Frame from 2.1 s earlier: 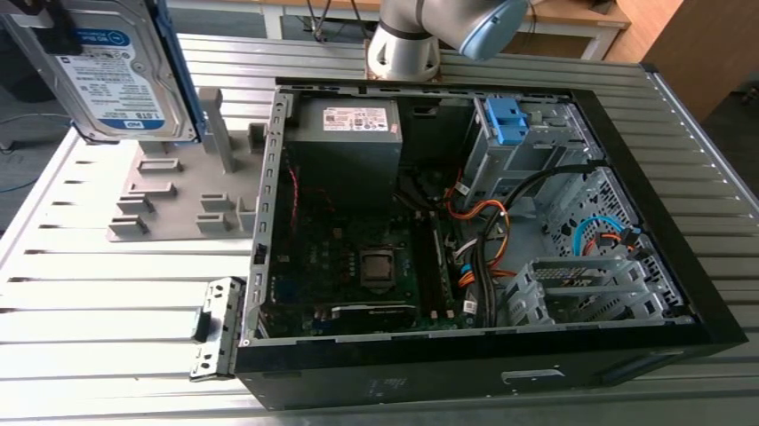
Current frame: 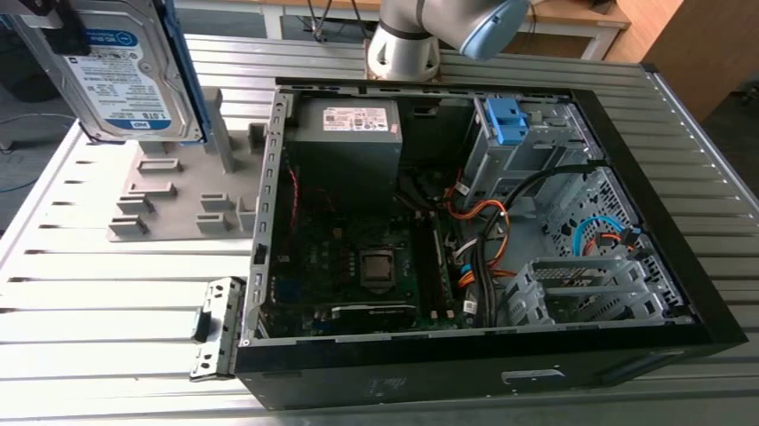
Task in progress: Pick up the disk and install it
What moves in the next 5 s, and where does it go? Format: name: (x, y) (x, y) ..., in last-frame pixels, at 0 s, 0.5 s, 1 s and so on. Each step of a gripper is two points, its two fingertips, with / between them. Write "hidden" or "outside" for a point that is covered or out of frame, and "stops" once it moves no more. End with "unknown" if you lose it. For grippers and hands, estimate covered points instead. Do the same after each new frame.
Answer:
hard disk in blue caddy: (113, 59) (114, 59) (116, 59) (118, 59) (119, 59) (121, 59) (123, 59) (127, 60) (130, 60) stops
gripper: (88, 30)/(74, 50) (90, 30)/(76, 50) (92, 30)/(78, 50) (93, 31)/(79, 51) (95, 31)/(81, 51) (97, 31)/(83, 51) (99, 31)/(85, 51) (103, 31)/(90, 51) (107, 31)/(94, 51) stops

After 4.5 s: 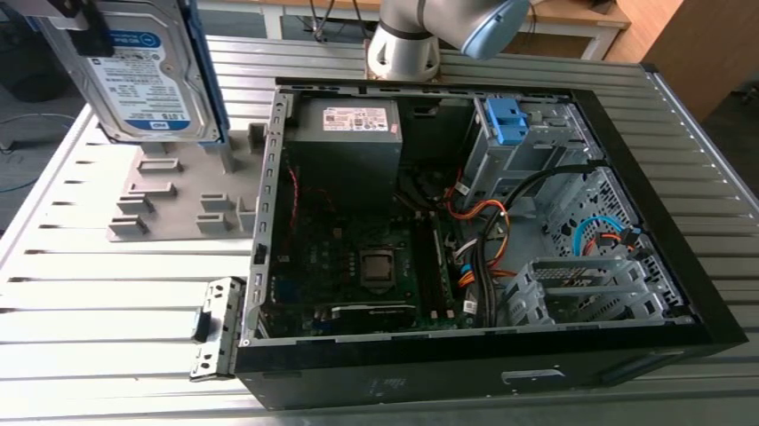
hard disk in blue caddy: (134, 60) (136, 60) (138, 60) (141, 60) (143, 60) (146, 60) (148, 60) (151, 60) (153, 61) stops
gripper: (110, 31)/(97, 51) (113, 32)/(100, 51) (115, 32)/(103, 52) (118, 32)/(105, 52) (120, 32)/(108, 52) (123, 32)/(110, 52) (125, 32)/(113, 52) (128, 32)/(116, 52) (130, 32)/(118, 52) stops

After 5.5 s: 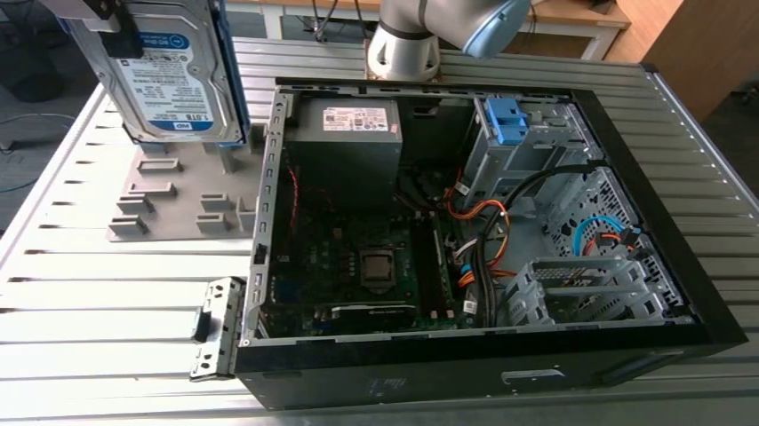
hard disk in blue caddy: (160, 62) (163, 62) (165, 62) (166, 62) (169, 62) (171, 62) (175, 62) (178, 63) (181, 63) (184, 63) (187, 63)
gripper: (138, 33)/(126, 53) (140, 33)/(129, 53) (143, 33)/(131, 53) (145, 33)/(134, 53) (148, 33)/(137, 53) (151, 34)/(140, 53) (154, 34)/(143, 54) (157, 34)/(147, 54) (161, 34)/(150, 54) (164, 34)/(154, 54) (167, 34)/(157, 54)

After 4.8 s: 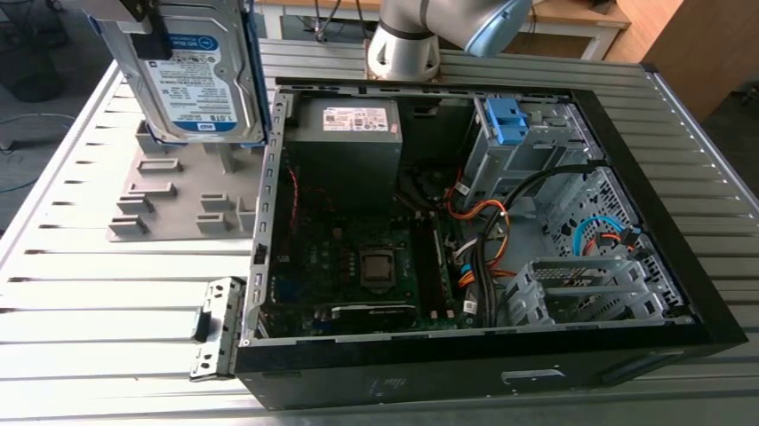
hard disk in blue caddy: (186, 63) (189, 63) (192, 63) (196, 63) (199, 63) (204, 63) (211, 63) (218, 64) (225, 64) (230, 64) (234, 64)
gripper: (165, 34)/(155, 54) (168, 35)/(159, 54) (172, 35)/(162, 54) (175, 35)/(165, 55) (179, 35)/(170, 55) (185, 35)/(176, 55) (192, 36)/(184, 55) (199, 36)/(191, 56) (207, 37)/(199, 56) (212, 37)/(205, 57) (217, 37)/(210, 57)

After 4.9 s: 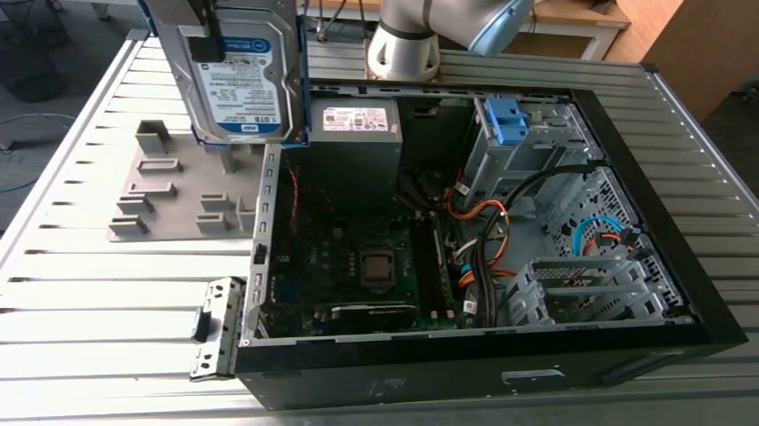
hard disk in blue caddy: (234, 64) (237, 64) (241, 64) (244, 65) (246, 65) (248, 65) (250, 65) (253, 65) (256, 65) stops
gripper: (216, 37)/(209, 57) (220, 37)/(213, 57) (224, 37)/(217, 57) (227, 38)/(220, 57) (229, 38)/(223, 57) (230, 38)/(224, 58) (232, 38)/(226, 58) (235, 38)/(229, 58) (238, 38)/(232, 58) (241, 39)/(235, 58) (245, 39)/(239, 59)

